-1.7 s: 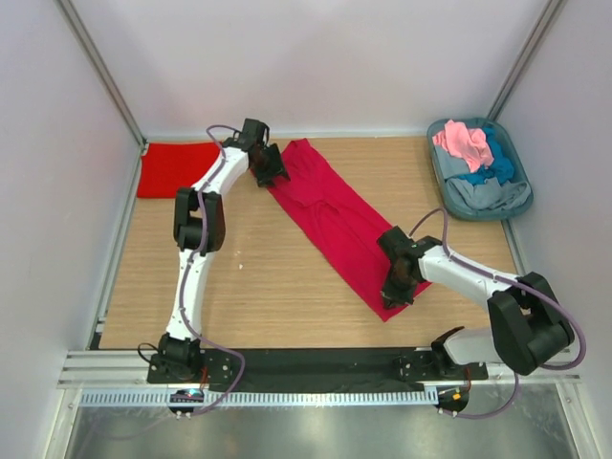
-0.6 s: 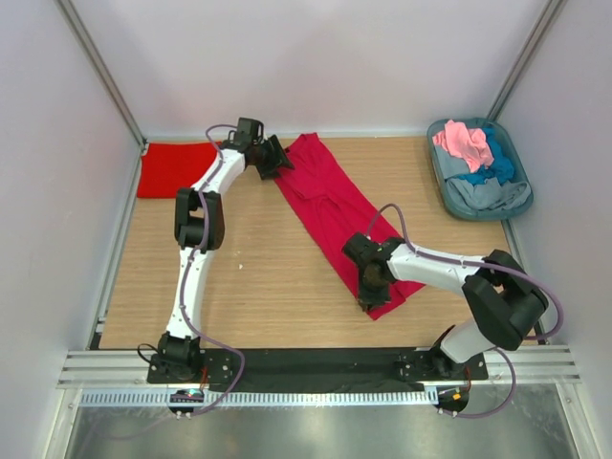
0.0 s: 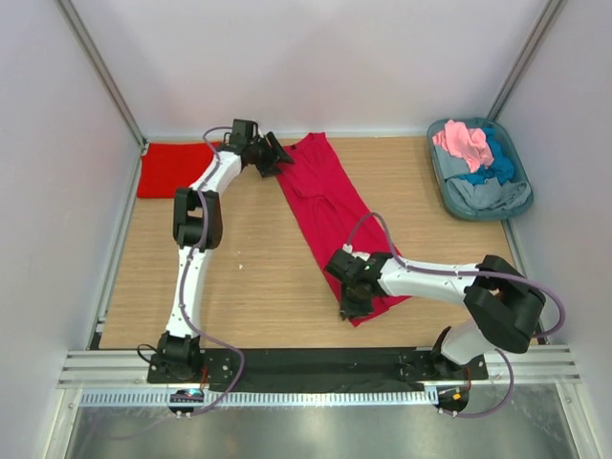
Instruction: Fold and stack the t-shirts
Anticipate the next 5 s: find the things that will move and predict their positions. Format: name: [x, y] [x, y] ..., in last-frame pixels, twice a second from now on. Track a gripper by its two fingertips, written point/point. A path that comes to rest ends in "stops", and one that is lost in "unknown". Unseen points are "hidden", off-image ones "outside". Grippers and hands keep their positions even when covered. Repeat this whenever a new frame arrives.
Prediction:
robot's left gripper: [282, 172]/[293, 162] [266, 179]/[280, 167] [283, 240]/[299, 230] [322, 310]/[341, 301] [355, 335]/[369, 324] [338, 328]/[351, 316] [346, 322]/[354, 316] [331, 326]/[331, 326] [312, 326]/[323, 319] [340, 320]/[349, 314] [348, 319]/[353, 316]
robot's right gripper: [345, 317]/[350, 317] [338, 274]/[354, 277] [395, 265]/[408, 271] [403, 256]/[415, 263] [392, 254]/[405, 261] [394, 251]/[407, 258] [394, 249]/[408, 256] [392, 255]/[406, 262] [388, 279]/[404, 285] [390, 271]/[406, 277] [392, 271]/[408, 277]

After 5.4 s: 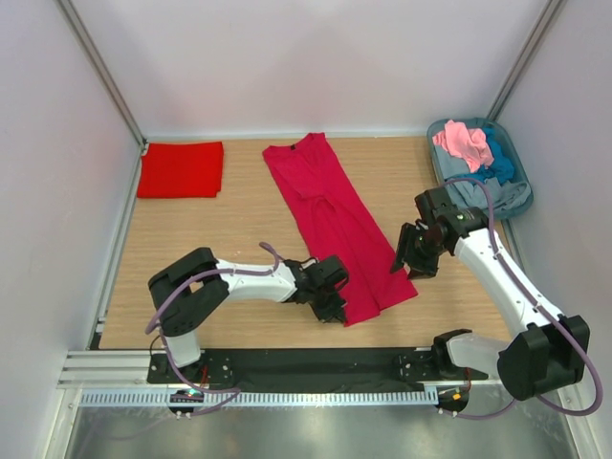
crimson t-shirt: [337, 229] [327, 239] [320, 247] [320, 247] [320, 247] [320, 247] [320, 247] [320, 245] [317, 229] [317, 215] [316, 206]
robot's left gripper: [344, 319]/[344, 319] [315, 333]/[315, 333] [293, 341]/[301, 336] [291, 340]/[302, 332] [296, 340]/[305, 333] [295, 342]/[302, 337] [297, 339]/[298, 339] [304, 330]/[304, 330] [293, 282]/[293, 282] [289, 222]/[289, 221] [283, 205]/[283, 205]
robot's right gripper: [392, 271]/[408, 277] [389, 303]/[405, 308] [379, 319]/[394, 325] [375, 327]/[389, 332] [379, 330]/[383, 331] [380, 330]/[380, 330] [380, 328]/[380, 328] [381, 322]/[381, 322] [364, 271]/[364, 271] [350, 217]/[350, 217] [351, 196]/[351, 196]

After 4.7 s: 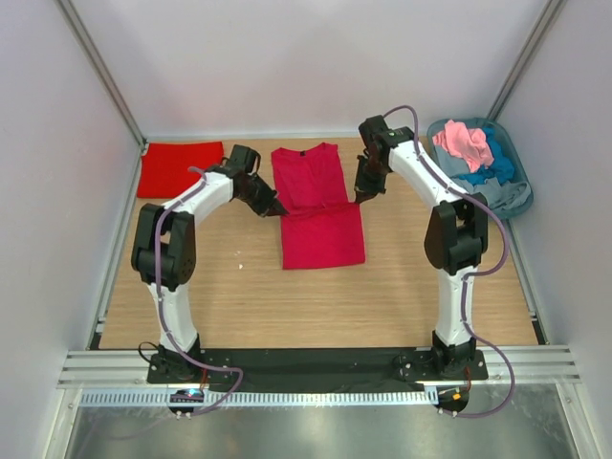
crimson t-shirt: [317, 208] [315, 205] [315, 205] [315, 205] [315, 205] [314, 206] [314, 225] [314, 240] stops
robot's left gripper: [286, 213]/[286, 213] [283, 204]/[283, 203] [274, 202]/[279, 195] [263, 232]/[273, 223] [274, 251]/[285, 244] [279, 253]/[282, 252] [276, 272]/[277, 272] [265, 276]/[274, 271] [288, 248]/[293, 246] [284, 236]/[288, 233] [273, 224]/[280, 219]
robot's right gripper: [357, 202]/[357, 202] [346, 193]/[346, 193] [344, 187]/[352, 190] [354, 211]/[368, 215] [351, 229]/[364, 233] [351, 249]/[358, 252] [353, 271]/[354, 272] [354, 282]/[364, 285] [355, 261]/[365, 264] [357, 260]/[366, 262] [352, 258]/[363, 260]

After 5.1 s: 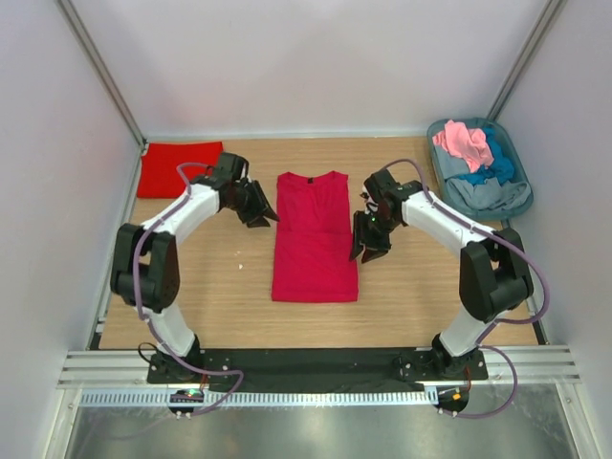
robot's left gripper: [271, 225]/[278, 220] [265, 282]/[273, 277] [268, 292]/[273, 289] [272, 296]/[272, 296] [267, 299]/[274, 294] [268, 306]/[276, 300] [276, 304]/[276, 304] [270, 298]/[270, 298] [267, 309]/[267, 309] stops
robot's right gripper: [351, 259]/[362, 261] [355, 286]/[366, 289] [353, 297]/[363, 300] [357, 301]/[358, 302] [354, 299]/[363, 303] [352, 303]/[363, 308] [358, 307]/[359, 307] [360, 296]/[364, 297] [347, 305]/[357, 310] [347, 308]/[347, 308] [352, 302]/[352, 302]

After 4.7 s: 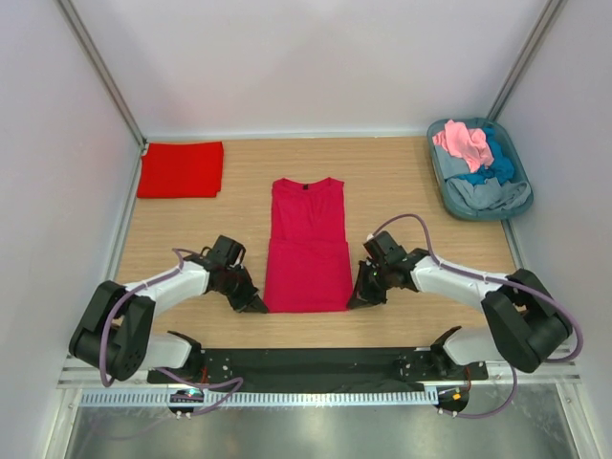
crimson t-shirt: [308, 248] [307, 237] [307, 227] [306, 218] [306, 214] [306, 210] [306, 210] [306, 212] [314, 224] [322, 236] [325, 240]
robot's left gripper: [266, 310]/[266, 310] [265, 296]/[265, 296] [263, 245]/[263, 244] [266, 195]/[267, 195] [274, 175]/[274, 175] [263, 169]/[272, 160] [279, 207]/[289, 201] [281, 196]/[292, 190] [262, 219]/[276, 213] [262, 236]/[276, 229] [277, 243]/[290, 235]
robot's right gripper: [350, 305]/[350, 305] [354, 294]/[354, 294] [349, 252]/[349, 252] [347, 209]/[347, 209] [335, 188]/[335, 188] [338, 177]/[351, 184] [338, 217]/[350, 221] [340, 230]/[340, 230] [343, 242]/[343, 243] [356, 257]/[365, 261] [365, 225]/[376, 229]

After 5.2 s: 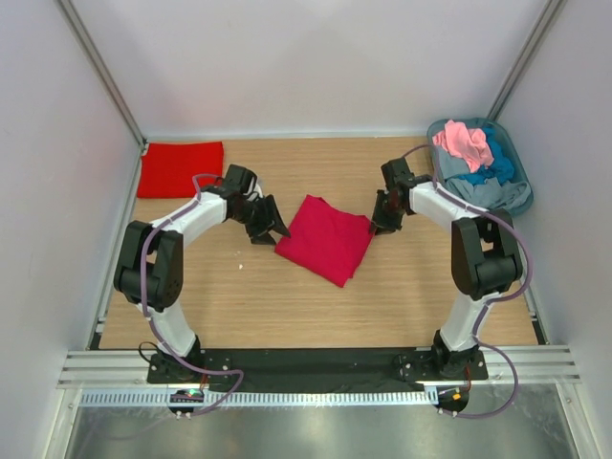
crimson t-shirt: [325, 240] [325, 240] [325, 240] [327, 240] [328, 240] [328, 240] [329, 240] [327, 242] [316, 249] stops
robot's left gripper: [277, 243]/[289, 235] [274, 249]/[287, 242] [275, 244]/[288, 237] [269, 248]/[283, 241] [273, 241]/[287, 235] [279, 244]/[291, 239] [273, 242]/[286, 238] [283, 249]/[284, 249] [262, 272]/[272, 267] [284, 229]/[293, 223] [282, 226]/[291, 221]
robot's right gripper: [371, 231]/[377, 233] [379, 238]/[380, 239] [370, 206]/[373, 208] [362, 232]/[364, 234] [365, 214]/[369, 218] [368, 222]/[373, 226] [379, 211]/[393, 221] [385, 237]/[403, 247] [363, 261]/[364, 261] [323, 257]/[323, 257] [322, 267]/[322, 267]

